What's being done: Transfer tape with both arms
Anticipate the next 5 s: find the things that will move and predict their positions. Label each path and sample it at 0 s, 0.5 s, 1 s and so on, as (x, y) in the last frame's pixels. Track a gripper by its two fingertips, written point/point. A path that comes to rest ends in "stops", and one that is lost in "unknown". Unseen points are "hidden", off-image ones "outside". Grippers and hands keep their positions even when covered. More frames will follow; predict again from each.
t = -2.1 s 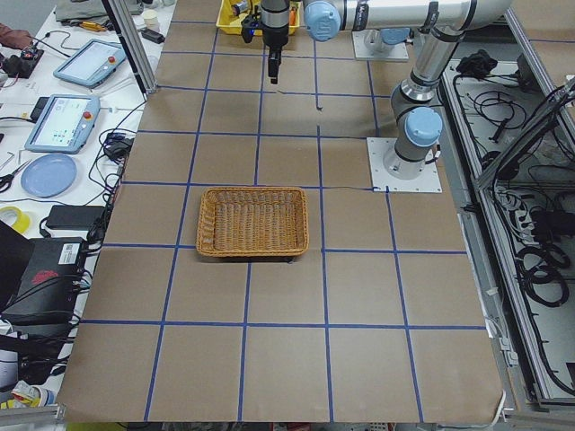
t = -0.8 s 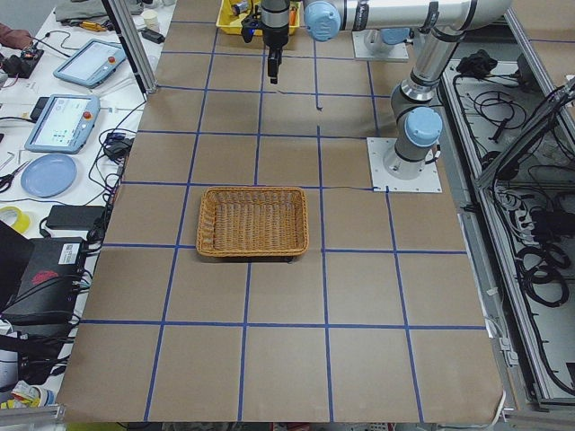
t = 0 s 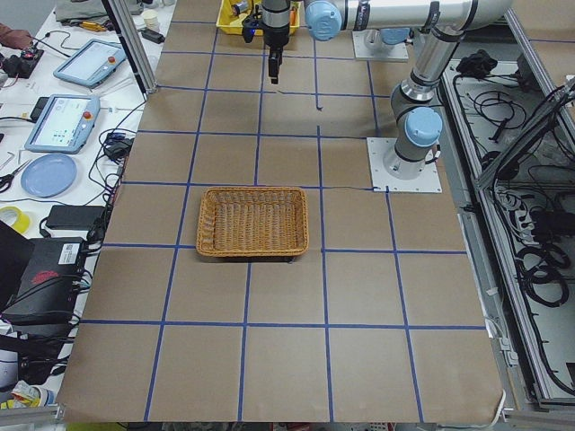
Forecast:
robot's right gripper: outside outside outside outside outside outside outside (262, 6)/outside (264, 10)/(259, 6) (262, 6)/(260, 4) outside

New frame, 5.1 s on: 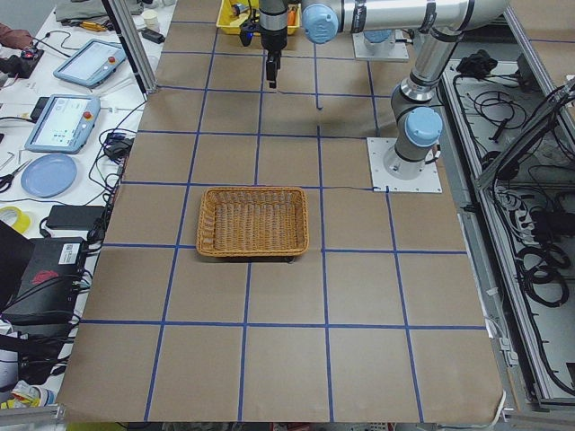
yellow tape roll: hidden hidden (241, 65) (242, 77) (243, 85) stops
robot's left gripper: (273, 89)/(277, 71) (272, 90)/(276, 73) (270, 92)/(273, 74) (270, 92)/(273, 74) (269, 92)/(272, 75) (252, 93)/(254, 76) (232, 88)/(234, 70) (229, 86)/(231, 66) (236, 93)/(237, 75) (240, 96)/(240, 78) (242, 95)/(243, 85)
robot's right gripper: outside (238, 30)/(237, 27) (241, 65)/(240, 62) (242, 78)/(241, 75) (241, 80)/(238, 71) (240, 50)/(236, 36) (249, 2)/outside outside stops

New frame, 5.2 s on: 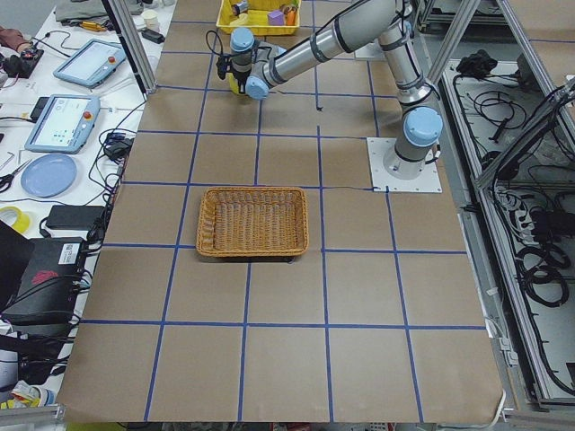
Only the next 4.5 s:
yellow tape roll: (240, 83) (238, 115) (236, 147) (235, 179) (245, 207) (254, 227) stops
robot's left gripper: (243, 93)/(243, 88) (231, 90)/(231, 85) (215, 116)/(216, 110) (228, 191)/(229, 185) (247, 232)/(247, 226) (251, 232)/(252, 221) (246, 194)/(245, 170) (245, 125)/(245, 104) (252, 88)/(256, 71) (257, 78)/(261, 62)

